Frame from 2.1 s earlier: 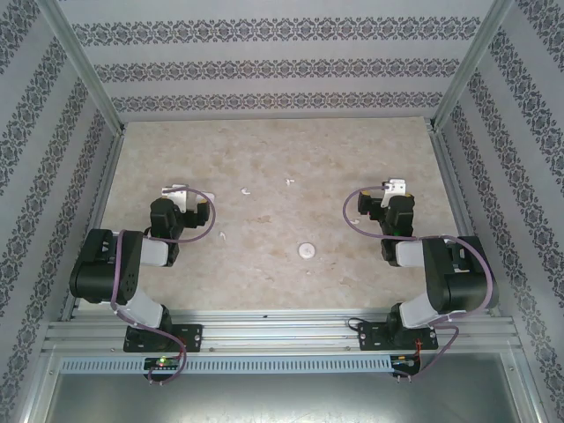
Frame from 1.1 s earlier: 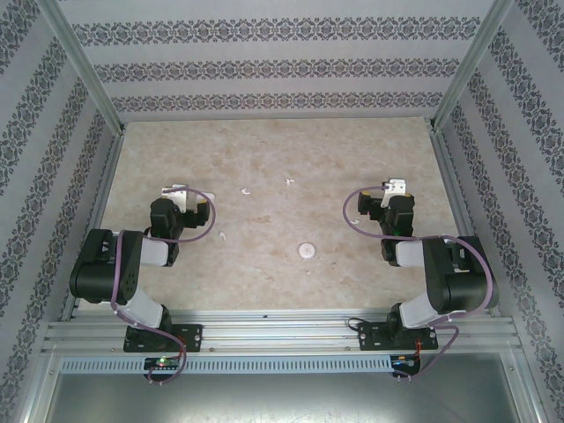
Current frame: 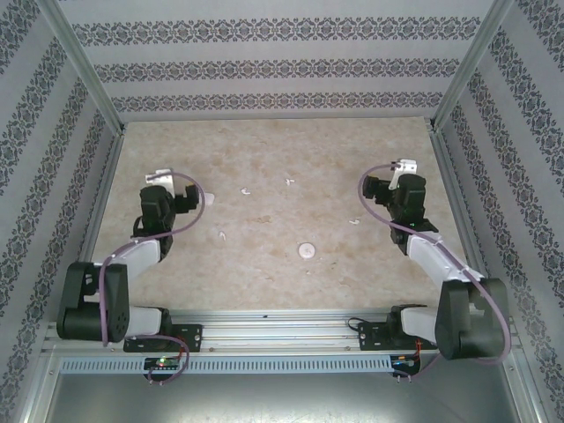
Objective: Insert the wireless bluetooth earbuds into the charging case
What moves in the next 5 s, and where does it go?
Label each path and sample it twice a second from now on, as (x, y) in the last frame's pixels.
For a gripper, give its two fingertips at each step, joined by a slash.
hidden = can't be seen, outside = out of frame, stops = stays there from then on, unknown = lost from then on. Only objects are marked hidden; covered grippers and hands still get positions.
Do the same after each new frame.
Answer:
round white charging case: (307, 250) (307, 250) (307, 250) (307, 250) (306, 250) (306, 250) (304, 238) (302, 226) (300, 214) hidden hidden
robot's left gripper: (157, 187)/(189, 184) (159, 194)/(186, 188) (216, 229)/(245, 229) (221, 242)/(252, 242) (225, 245)/(252, 247) (232, 245)/(258, 247) (242, 243)/(265, 249) (265, 226)/(283, 241) (279, 211)/(293, 226) (290, 210)/(299, 219) (296, 206)/(301, 211)
robot's right gripper: (372, 177)/(402, 180) (323, 222)/(351, 221) (303, 245)/(328, 242) (301, 247)/(326, 243) (295, 250)/(318, 245) (296, 254)/(314, 250) (298, 253)/(311, 252) (293, 217)/(307, 221) (294, 208)/(306, 214) (292, 206)/(303, 213) (291, 204)/(301, 211)

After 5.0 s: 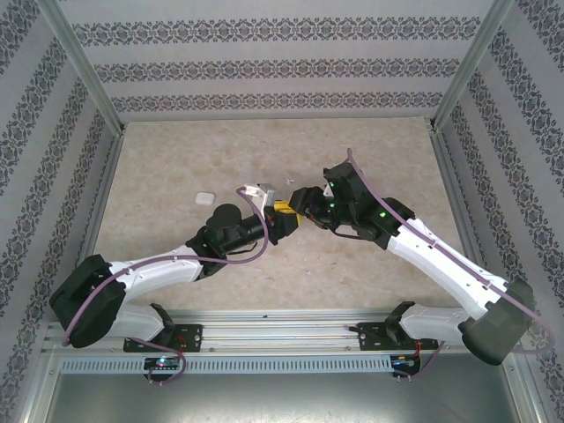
robot's left gripper: (296, 206)/(301, 211) (298, 210)/(300, 211) (292, 204)/(294, 204) (291, 194)/(291, 195) (292, 195)/(292, 196) (291, 194)/(291, 194) (290, 194)/(290, 195) (291, 196)/(291, 197) (291, 198)/(291, 198) (284, 196)/(284, 203) (276, 200)/(278, 210)
robot's right gripper: (291, 204)/(301, 211) (291, 205)/(304, 215) (298, 200)/(312, 209) (298, 201)/(307, 205) (293, 195)/(299, 197) (290, 193)/(294, 194) (291, 193)/(294, 194) (291, 194)/(294, 195) (296, 194)/(297, 194) (297, 193)/(298, 193) (291, 201)/(293, 200)

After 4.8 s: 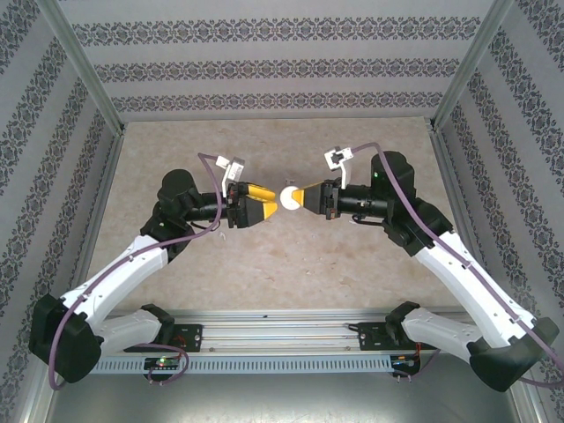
round white charging case: (292, 197) (286, 208) (285, 210) (284, 212) (280, 218) (281, 213) (281, 213) (280, 211) (279, 209) (259, 208) (239, 213)
robot's left gripper: (275, 196)/(276, 205) (279, 208)/(280, 215) (282, 211)/(283, 217) (283, 217)/(283, 217) (278, 222)/(278, 222) (279, 218)/(279, 218) (280, 218)/(281, 218) (280, 219)/(280, 219) (278, 216)/(278, 216) (264, 214)/(265, 214) (224, 218)/(225, 218)
robot's right gripper: (295, 195)/(297, 194) (288, 207)/(290, 205) (287, 207)/(289, 206) (286, 209)/(289, 206) (294, 201)/(301, 199) (288, 208)/(298, 203) (281, 210)/(290, 206) (291, 203)/(299, 202) (294, 201)/(304, 200) (307, 202)/(319, 206) (267, 211)/(280, 213)

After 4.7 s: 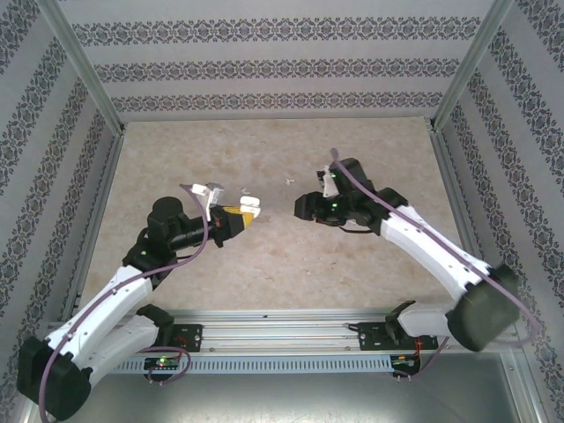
round white charging case: (249, 208) (233, 216) (216, 225) (209, 228) (209, 228) (212, 230) (220, 233) (239, 222) (249, 209) (266, 209) (270, 210)
white earbud: hidden hidden (222, 235) (222, 235) (222, 235) (235, 238) (267, 246) (298, 244) hidden hidden hidden
robot's left gripper: (249, 214)/(249, 214) (216, 226)/(216, 226) (210, 233)/(210, 233) (209, 235)/(210, 235) (209, 235)/(210, 235) (211, 236)/(211, 236) (221, 240)/(221, 240) (238, 228)/(238, 229) (249, 214)/(249, 214) (265, 216)/(265, 216) (269, 217)/(269, 218)
robot's right gripper: (296, 211)/(309, 215) (243, 211)/(257, 212) (221, 229)/(232, 228) (216, 232)/(224, 230) (218, 234)/(227, 232) (222, 234)/(228, 232) (265, 243)/(269, 242) (295, 232)/(299, 231) (297, 204)/(301, 203) (281, 194)/(286, 191) (271, 197)/(275, 194)

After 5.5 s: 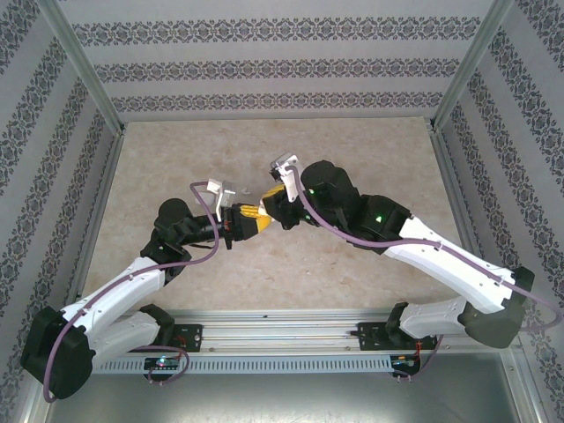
round white charging case: (269, 210) (268, 208) (268, 207) (268, 206) (268, 205) (267, 206) (264, 207) (257, 206) (253, 206) (255, 209) (257, 213)
robot's left gripper: (268, 216)/(268, 216) (268, 215)/(268, 216) (268, 213)/(268, 213) (269, 212)/(269, 212) (268, 212)/(268, 212) (266, 213)/(267, 213) (266, 215)/(266, 215) (254, 212)/(254, 213) (252, 212)/(253, 213) (255, 215)/(255, 216) (258, 219)/(258, 220)
robot's right gripper: (264, 198)/(268, 195) (262, 199)/(266, 196) (263, 200)/(267, 197) (262, 203)/(266, 200) (256, 208)/(268, 201) (260, 198)/(278, 190) (280, 191)/(293, 189) (261, 210)/(270, 208) (253, 206)/(261, 205) (250, 207)/(256, 205) (253, 210)/(258, 209)

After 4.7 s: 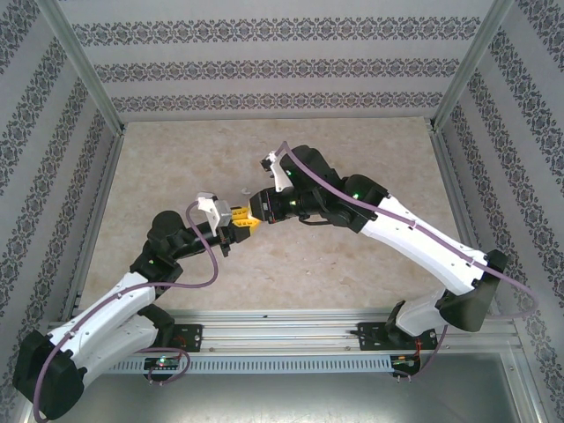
robot's right gripper: (251, 208)/(256, 206) (253, 213)/(259, 211) (256, 216)/(261, 214) (256, 218)/(259, 216) (258, 218)/(260, 215) (255, 219)/(263, 210) (267, 209)/(277, 203) (261, 217)/(272, 213) (253, 216)/(263, 213) (255, 218)/(260, 216) (259, 214)/(262, 213)

